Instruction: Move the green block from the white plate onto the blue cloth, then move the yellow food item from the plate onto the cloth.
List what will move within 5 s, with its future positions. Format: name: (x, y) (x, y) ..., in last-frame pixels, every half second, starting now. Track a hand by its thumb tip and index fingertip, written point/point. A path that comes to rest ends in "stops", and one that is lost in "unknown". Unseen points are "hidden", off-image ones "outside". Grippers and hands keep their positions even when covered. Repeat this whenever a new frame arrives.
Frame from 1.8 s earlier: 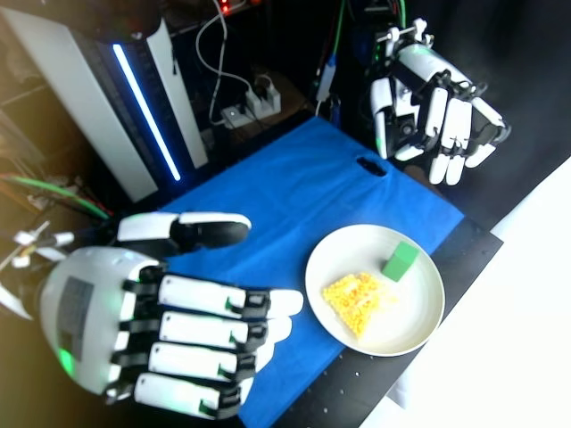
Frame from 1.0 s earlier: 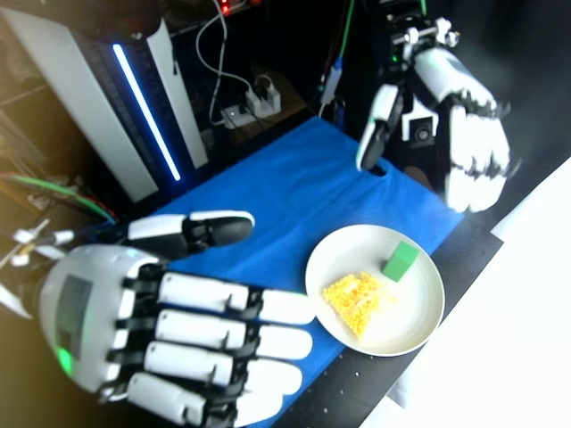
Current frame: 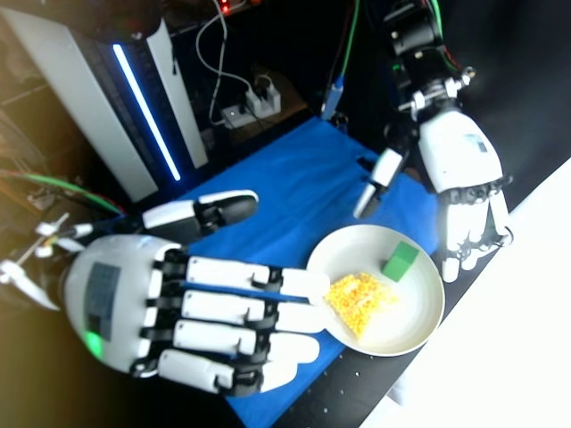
green block: (400, 261) (400, 261) (400, 262) (395, 257) (391, 236) (388, 205) (373, 178) (343, 160) (320, 158) (311, 168) (302, 177)
left robot hand: (255, 202)/(327, 284) (258, 197)/(333, 272) (260, 195)/(336, 264) (262, 193)/(337, 258) (263, 190)/(339, 253) (263, 187)/(339, 250) stops
right robot hand: (359, 216)/(449, 279) (364, 230)/(436, 286) (367, 238)/(429, 291) (373, 244)/(413, 278) (377, 227)/(402, 249) (375, 195)/(400, 217) (361, 169)/(381, 188) (333, 153)/(345, 168) (313, 151)/(322, 167) (305, 160)/(312, 178) (297, 169)/(302, 189)

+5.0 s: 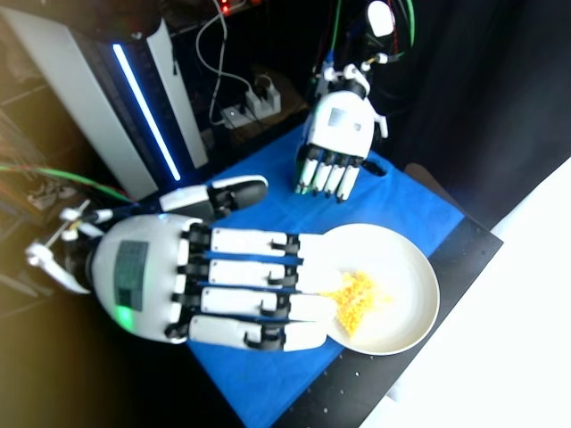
yellow food packet: (352, 300) (352, 300) (352, 300) (352, 300) (352, 300) (352, 300) (351, 300) (350, 300) hidden hidden (284, 214)
left robot hand: (265, 186)/(340, 249) (265, 187)/(340, 251) (284, 202)/(362, 270) (308, 215)/(395, 280) (328, 235)/(420, 289) (332, 261)/(416, 301) (332, 274)/(404, 299) (337, 282)/(385, 296) (349, 272)/(383, 280) (341, 240)/(375, 244) (291, 203)/(319, 203)
right robot hand: (297, 169)/(302, 189) (291, 158)/(297, 202) (289, 142)/(305, 193) (323, 144)/(376, 191) (370, 155)/(467, 192) (385, 154)/(498, 184) (390, 150)/(517, 176) (387, 148)/(516, 174) (389, 152)/(512, 179) (391, 157)/(506, 187) (389, 158)/(503, 190)

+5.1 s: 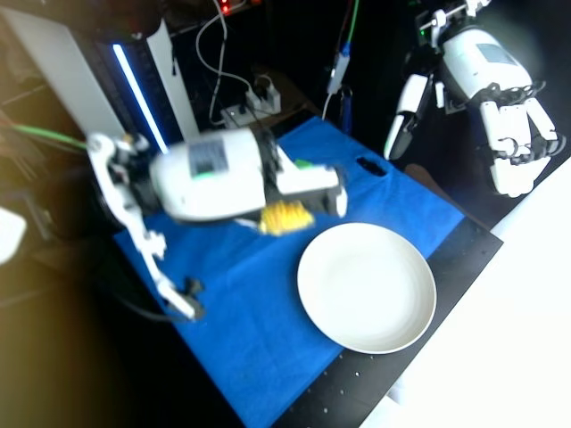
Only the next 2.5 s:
yellow food packet: (284, 214) (282, 228) (279, 243) (279, 243) hidden (279, 243)
left robot hand: (281, 196)/(308, 194) (272, 202)/(302, 198) (263, 207)/(295, 202) (245, 200)/(307, 170) (216, 203)/(298, 166) (170, 178)/(252, 100)
right robot hand: (389, 158)/(502, 191) (388, 160)/(498, 194) (386, 161)/(494, 197) (369, 155)/(472, 188) (349, 121)/(476, 135) (330, 75)/(489, 76)

